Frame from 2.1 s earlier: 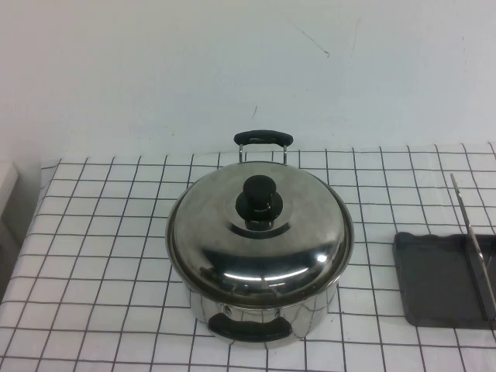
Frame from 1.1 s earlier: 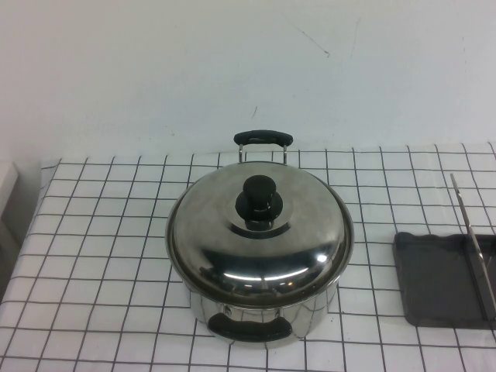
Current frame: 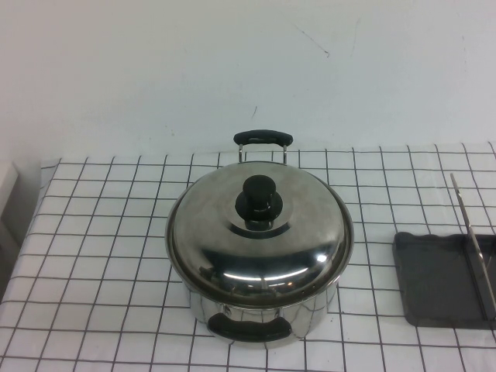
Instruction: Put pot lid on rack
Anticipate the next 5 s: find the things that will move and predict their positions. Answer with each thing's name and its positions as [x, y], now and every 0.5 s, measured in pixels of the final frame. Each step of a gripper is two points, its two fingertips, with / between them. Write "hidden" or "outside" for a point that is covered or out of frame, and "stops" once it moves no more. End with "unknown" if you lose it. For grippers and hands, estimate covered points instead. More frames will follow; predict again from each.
steel pot lid with black knob: [260, 233] [260, 233] [260, 232] [260, 231] [260, 230] [281, 172] [308, 162] [334, 168] [354, 170] [348, 159] [357, 155]
robot's left gripper: outside [23, 187]/[26, 187] [198, 159]/[252, 188] [244, 163]/[293, 183] [269, 168]/[292, 176] [267, 85]/[294, 92] [298, 83]/[320, 85] [329, 90]/[349, 96] [316, 83]/[334, 83] [317, 78]/[335, 77] [320, 82]/[339, 82]
robot's right gripper: outside outside outside outside outside outside outside outside outside outside [408, 123]/[427, 136]

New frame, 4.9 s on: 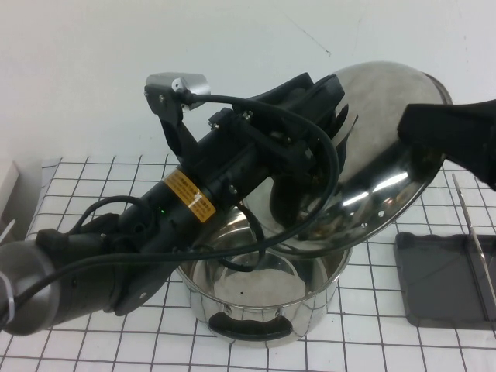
steel pot lid with black knob: [347, 160] [395, 138] [443, 117] [473, 121] [478, 162] [482, 203] [490, 221] stops
robot's left gripper: [317, 78]/[336, 78] [328, 86]/[348, 88] [302, 95]/[335, 103] [251, 125]/[252, 126] [249, 183]/[249, 183] [243, 183]/[243, 183] [233, 187]/[233, 187] [196, 196]/[196, 196] [72, 301]/[72, 301] [25, 326]/[25, 326] outside
robot's right gripper: [419, 122]/[439, 135] [383, 113]/[392, 118] [391, 118]/[395, 117] outside [484, 160]/[493, 158] [479, 161]/outside outside outside outside outside outside

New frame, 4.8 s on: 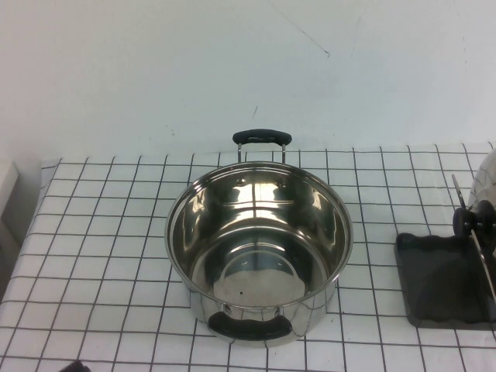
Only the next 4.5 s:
robot's left gripper: [81, 370]/[81, 370] outside outside outside outside outside [8, 350]/[8, 350] outside outside outside

